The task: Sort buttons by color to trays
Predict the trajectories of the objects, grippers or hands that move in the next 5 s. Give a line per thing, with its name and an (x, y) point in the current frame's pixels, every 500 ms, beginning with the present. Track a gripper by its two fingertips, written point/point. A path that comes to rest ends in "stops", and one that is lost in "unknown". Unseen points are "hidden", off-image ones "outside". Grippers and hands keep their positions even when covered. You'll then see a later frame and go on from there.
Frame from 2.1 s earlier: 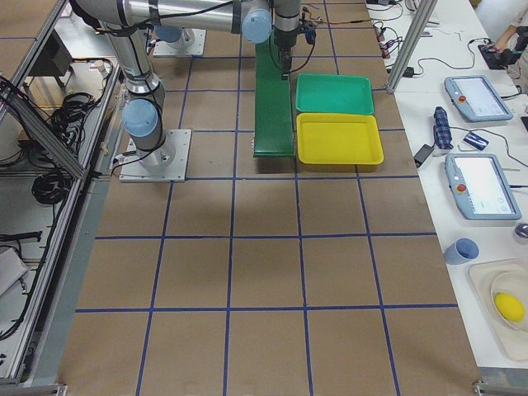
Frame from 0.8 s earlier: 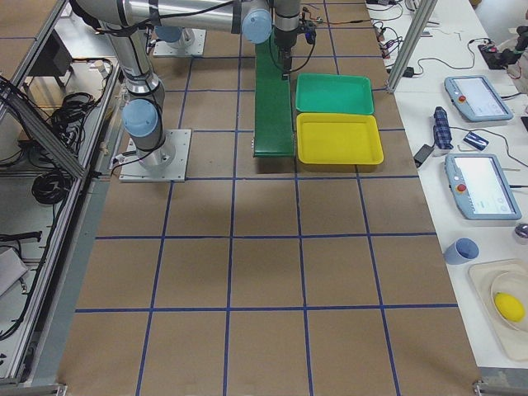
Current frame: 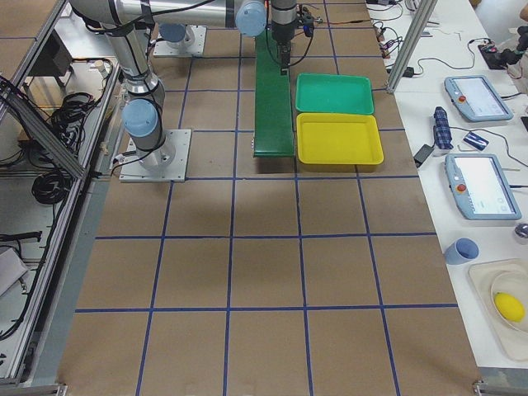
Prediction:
robot's left gripper: outside outside outside outside outside outside/(291, 2) outside/(289, 5) outside/(289, 6) stops

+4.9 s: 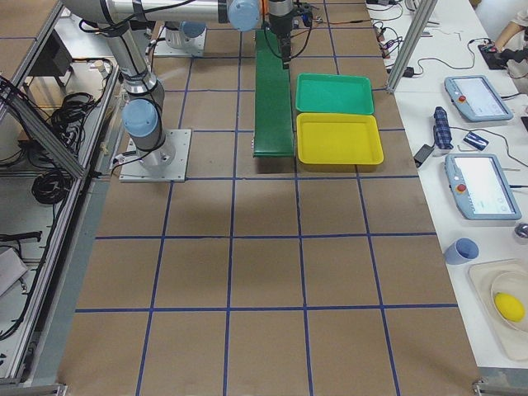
robot's left gripper: (284, 1)/(287, 8) (284, 2)/(286, 10) (283, 5)/(285, 12) (282, 5)/(284, 12) outside outside/(295, 0) (285, 15)/(284, 23) (278, 24)/(277, 33) (276, 28)/(274, 36) (276, 24)/(275, 32) (283, 1)/(281, 11)
robot's right gripper: (282, 53)/(286, 68) (283, 52)/(288, 67) (285, 51)/(289, 67) (285, 52)/(289, 67) (285, 52)/(289, 67) (290, 49)/(295, 64) (294, 48)/(299, 63) (296, 47)/(301, 61) (296, 47)/(301, 62) stops

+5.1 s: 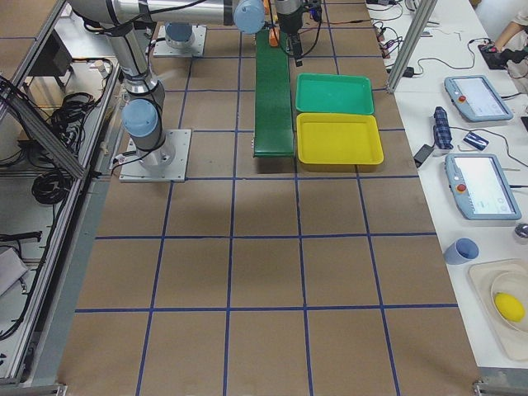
orange cylinder with white marking: (274, 39) (274, 41) (274, 43) (274, 45) (274, 47) (274, 49) (274, 51) (274, 53) (274, 56) (274, 58) (275, 61)
robot's left gripper: outside/(281, 7) outside outside/(268, 2) outside/(266, 5) (265, 2)/(265, 8) (265, 3)/(265, 9) (265, 5)/(265, 11) (264, 7)/(264, 12) (265, 2)/(265, 8) outside (284, 0)/(284, 7)

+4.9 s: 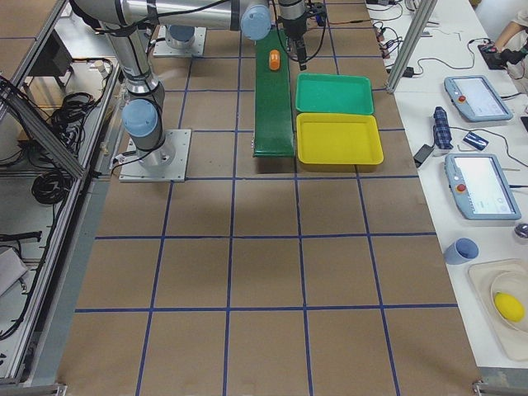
orange cylinder with white marking: (275, 60) (275, 63) (275, 65) (275, 68) (275, 70) (275, 72) (275, 75) (275, 77) (275, 79) (275, 82) (275, 84)
plain orange cylinder: hidden (273, 24) (273, 27) (272, 32) (273, 35) (273, 37) (273, 39) (273, 41) (273, 43) stops
robot's left gripper: outside/(284, 4) (278, 16)/(278, 23) (274, 26)/(274, 33) (272, 29)/(272, 36) (276, 24)/(276, 31) (283, 6)/(283, 14) outside/(286, 3) (283, 3)/(284, 10) (282, 9)/(283, 16) (279, 15)/(281, 21) (280, 18)/(281, 21)

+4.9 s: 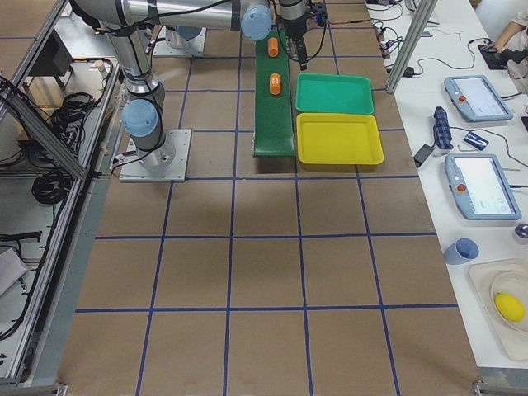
orange cylinder with white marking: (275, 84) (275, 86) (275, 89) (276, 91) (276, 94) (276, 97) (276, 99) (276, 102) (276, 105) (276, 107) (276, 110)
plain orange cylinder: (273, 47) (272, 49) (273, 51) (273, 53) (273, 56) (273, 58) (273, 60) (273, 62) (273, 65) (273, 67) (272, 70)
robot's left gripper: (280, 19)/(281, 22) (287, 4)/(287, 8) (290, 2)/(289, 6) (281, 21)/(280, 24) (277, 30)/(276, 34) (278, 28)/(277, 34) (289, 8)/(289, 15) (295, 0)/(295, 9) (297, 10)/(296, 19) (295, 18)/(294, 26) (294, 24)/(293, 28)

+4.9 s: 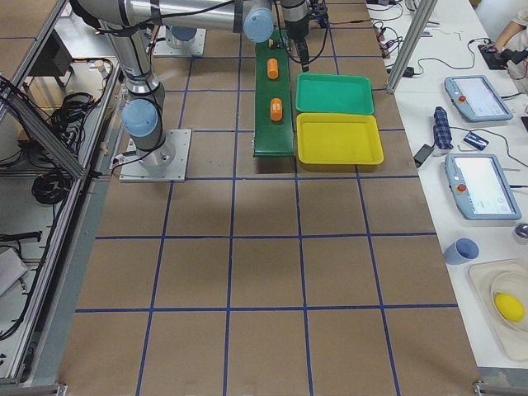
orange cylinder with white marking: (276, 110) (276, 113) (276, 116) (276, 119) (276, 122) (276, 125) (277, 128) (277, 131) (277, 134) (277, 137) (277, 140)
plain orange cylinder: (272, 69) (272, 72) (272, 74) (272, 76) (273, 79) (273, 82) (273, 84) (273, 86) (273, 89) (273, 92) (273, 94)
small yellow push button: (274, 44) (274, 46) (274, 48) (274, 51) (274, 53) (274, 55) (274, 58) (274, 60) (274, 62) (274, 65) (275, 67)
robot's left gripper: (294, 23)/(293, 28) (294, 19)/(294, 22) (294, 5)/(294, 8) (289, 13)/(288, 17) (281, 22)/(281, 26) (281, 29)/(281, 32) (280, 24)/(279, 31) (287, 5)/(286, 13) (283, 2)/(282, 10) (276, 11)/(275, 18) (272, 18)/(272, 23)
robot's right gripper: (301, 56)/(306, 70) (301, 55)/(306, 70) (299, 53)/(304, 68) (298, 57)/(303, 71) (297, 55)/(301, 67) (285, 54)/(290, 67) (277, 58)/(282, 73) (275, 56)/(279, 71) (273, 60)/(278, 74) (279, 61)/(284, 74) (280, 62)/(285, 75)

